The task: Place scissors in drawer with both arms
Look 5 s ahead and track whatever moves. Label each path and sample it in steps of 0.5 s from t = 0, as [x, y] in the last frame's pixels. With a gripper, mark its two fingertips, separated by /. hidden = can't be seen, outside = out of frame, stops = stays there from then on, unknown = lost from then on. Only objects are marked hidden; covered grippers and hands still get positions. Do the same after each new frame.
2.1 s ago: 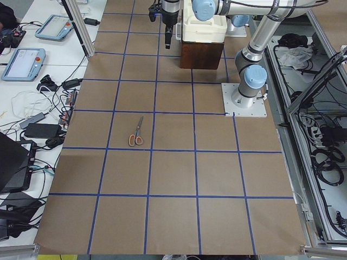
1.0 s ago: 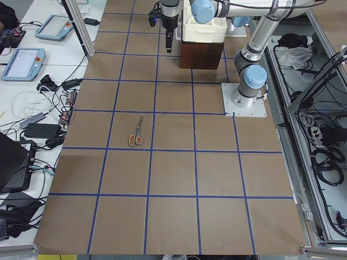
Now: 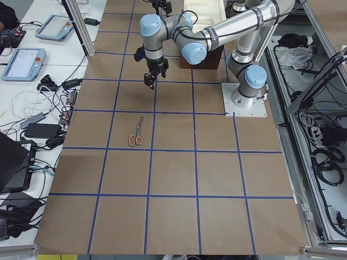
robot's left gripper: [152, 90]/[163, 80] [145, 105]/[158, 96] [137, 118]/[152, 112] [131, 124]/[147, 123] [130, 127]/[145, 128] [129, 129]/[143, 130] [130, 130]/[144, 132] [131, 131]/[144, 133] [134, 133]/[140, 134] [134, 132]/[139, 133] [133, 130]/[138, 131]
robot's right gripper: [167, 21]/[158, 17] [170, 25]/[160, 23] [171, 24]/[160, 24] [173, 26]/[161, 26] [176, 32]/[165, 33] [177, 33]/[166, 36] [178, 29]/[166, 32] [178, 30]/[167, 33] [178, 31]/[166, 34] stops

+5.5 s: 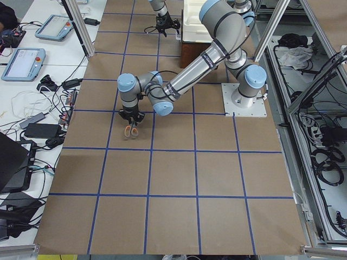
orange-handled scissors: [132, 123] [132, 121] [133, 117] [137, 107] [138, 103] stops
wooden drawer with white handle: [194, 35] [192, 35] [191, 35] [188, 35] [185, 35] [181, 35] [177, 35] [174, 35] [170, 35] stops
robot's left gripper: [131, 124]/[136, 125] [131, 123]/[136, 124] [131, 117]/[137, 118] [136, 107]/[141, 108] [137, 102]/[143, 102] stops
robot's right gripper: [178, 35]/[167, 38] [176, 35]/[164, 38] [174, 36]/[162, 38] [171, 36]/[159, 38] [168, 36]/[156, 38] [164, 36]/[152, 37] [160, 35]/[148, 37] [156, 36]/[144, 36] [153, 36]/[142, 37] stops

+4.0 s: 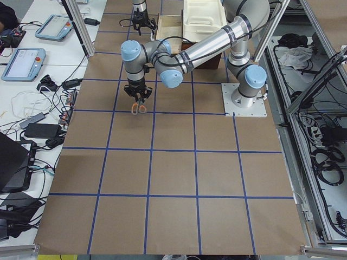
orange-handled scissors: [139, 101] [139, 101] [139, 101] [139, 101] [140, 91] [141, 80] [144, 66] [150, 51] [157, 41] [162, 36] [163, 37]
robot's left gripper: [138, 101]/[144, 102] [138, 101]/[144, 102] [138, 101]/[144, 102] [138, 101]/[144, 102] [138, 98]/[144, 98] [138, 87]/[144, 88] [141, 66]/[146, 67] [147, 52]/[152, 53] [154, 40]/[159, 41] [161, 35]/[166, 36] [164, 34]/[168, 35]
robot's right gripper: [153, 36]/[141, 37] [152, 36]/[140, 37] [152, 37]/[140, 38] [150, 36]/[138, 37] [149, 33]/[137, 33] [151, 21]/[139, 19] [157, 10]/[146, 6] outside outside outside outside

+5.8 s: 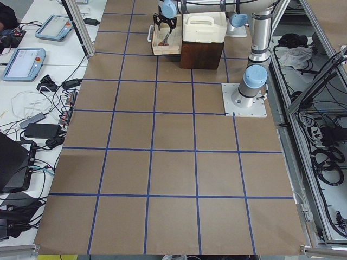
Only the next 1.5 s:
robot's left gripper: [160, 31]/[170, 34] [155, 24]/[167, 26] [150, 25]/[160, 21] [152, 42]/[158, 32]

